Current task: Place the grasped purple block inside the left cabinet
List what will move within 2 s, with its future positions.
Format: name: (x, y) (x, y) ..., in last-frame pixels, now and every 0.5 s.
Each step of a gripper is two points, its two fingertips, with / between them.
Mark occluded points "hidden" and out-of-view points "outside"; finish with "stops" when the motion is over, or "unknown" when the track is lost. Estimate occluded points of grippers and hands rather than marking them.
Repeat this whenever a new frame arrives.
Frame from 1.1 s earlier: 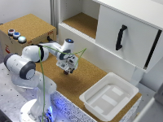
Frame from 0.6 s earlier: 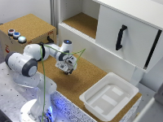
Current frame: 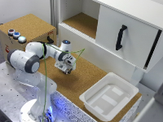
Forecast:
purple block: (66, 73) (65, 67) (65, 61) (66, 49) (73, 38)
gripper: (69, 70)/(63, 68) (68, 68)/(65, 66) (67, 57)/(65, 56) (68, 45)/(65, 44) (74, 33)/(71, 32)

